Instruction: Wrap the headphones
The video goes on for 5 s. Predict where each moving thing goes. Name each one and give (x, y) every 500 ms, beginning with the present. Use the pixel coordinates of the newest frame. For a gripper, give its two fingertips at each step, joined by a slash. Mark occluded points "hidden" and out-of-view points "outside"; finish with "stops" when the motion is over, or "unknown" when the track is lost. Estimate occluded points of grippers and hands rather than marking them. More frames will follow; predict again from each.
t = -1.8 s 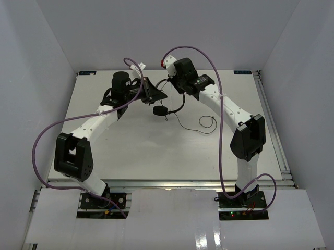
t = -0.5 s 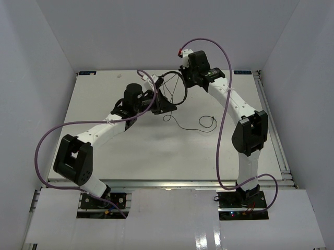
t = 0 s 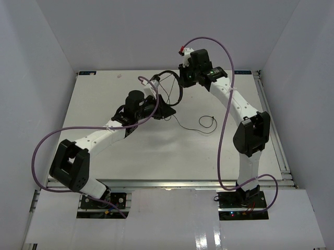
black wired headphones: (168, 91) (172, 82) (174, 81) (173, 83) (173, 83) (173, 83) (173, 82) (173, 83) (175, 82) (177, 81) (179, 81)
robot's left gripper: (174, 111)/(175, 111) (169, 116)/(171, 117) (170, 114)/(173, 115) (175, 116)/(179, 119) (166, 124)/(175, 130) (174, 112)/(185, 119) (178, 112)/(189, 117) (186, 110)/(187, 111) (176, 126)/(176, 126) (178, 126)/(178, 126) (172, 126)/(172, 126)
robot's right gripper: (179, 83)/(180, 83) (187, 76)/(187, 76) (186, 76)/(187, 76) (186, 79)/(186, 79) (185, 79)/(186, 79) (185, 79)/(185, 79) (185, 78)/(185, 78) (185, 78)/(186, 78) (188, 78)/(188, 78) (192, 75)/(193, 75) (193, 74)/(193, 74)

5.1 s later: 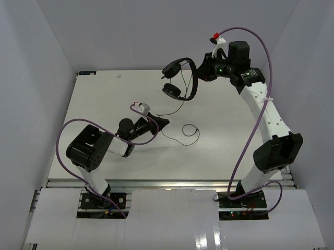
black wired headphones: (179, 81) (183, 97) (181, 126) (183, 124) (178, 113) (172, 103) (173, 93) (173, 91) (172, 86) (172, 83) (173, 82)
robot's left gripper: (169, 121)/(169, 121) (163, 105)/(163, 105) (162, 103)/(162, 103) (162, 107)/(162, 107) (164, 111)/(164, 111) (173, 109)/(173, 109) (178, 113)/(178, 113) (188, 117)/(188, 117) (183, 122)/(184, 122) (176, 121)/(183, 123) (172, 113)/(184, 118)
robot's right gripper: (193, 74)/(194, 74) (197, 83)/(197, 82) (188, 110)/(188, 110) (191, 107)/(191, 107) (190, 94)/(190, 94) (181, 89)/(181, 89) (186, 83)/(186, 83) (189, 82)/(189, 81) (188, 80)/(188, 80) (189, 77)/(189, 77) (189, 75)/(190, 75)

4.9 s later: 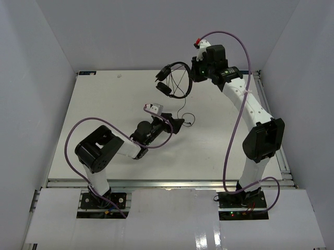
black wired headphones: (173, 82) (172, 80) (172, 81) (180, 79) (180, 83) (185, 101) (181, 127) (181, 119) (182, 116) (177, 109) (170, 102)
robot's left gripper: (172, 114)/(184, 119) (179, 117)/(185, 119) (182, 118)/(182, 118) (166, 126)/(166, 126) (165, 123)/(165, 123) (158, 105)/(158, 105) (160, 106)/(160, 106) (162, 104)/(162, 104) (163, 111)/(163, 111) (166, 108)/(166, 108) (168, 103)/(168, 103)
robot's right gripper: (189, 75)/(190, 75) (189, 74)/(189, 74) (189, 74)/(189, 74) (197, 74)/(197, 74) (195, 76)/(195, 76) (197, 85)/(197, 85) (186, 105)/(186, 105) (189, 98)/(189, 98) (190, 94)/(190, 94) (186, 86)/(186, 86) (181, 84)/(182, 84)

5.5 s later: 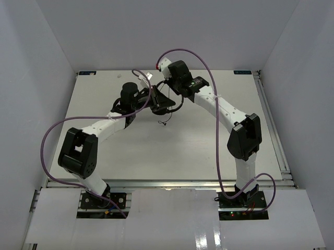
black wired headphones: (166, 99) (168, 95) (169, 93) (169, 91) (166, 89) (173, 93) (175, 105) (177, 114) (177, 119) (176, 120) (176, 114)
robot's left gripper: (174, 103)/(175, 103) (182, 108)/(183, 107) (183, 119)/(186, 119) (173, 126)/(176, 127) (175, 124)/(175, 124) (168, 121)/(168, 121) (161, 121)/(162, 121) (161, 124)/(161, 124) (162, 120)/(162, 120) (161, 111)/(161, 111) (163, 101)/(163, 101)
robot's right gripper: (178, 85)/(178, 85) (181, 83)/(181, 83) (182, 83)/(182, 83) (184, 84)/(184, 83) (182, 81)/(182, 81) (187, 84)/(188, 84) (187, 94)/(187, 94) (183, 103)/(183, 103) (183, 108)/(183, 108) (180, 109)/(180, 108) (183, 101)/(183, 101)

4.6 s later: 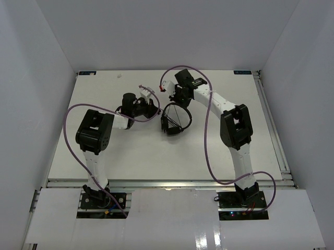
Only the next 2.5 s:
black wired headphones: (175, 120) (176, 113) (177, 110) stops
robot's left gripper: (160, 110)/(160, 110) (163, 101)/(163, 101) (164, 100)/(164, 100) (155, 96)/(165, 98) (134, 80)/(149, 83) (122, 117)/(136, 123)
robot's right gripper: (181, 106)/(181, 106) (184, 100)/(184, 100) (187, 102)/(190, 99) (187, 103)/(196, 93) (212, 103)/(228, 95) (224, 106)/(243, 102)

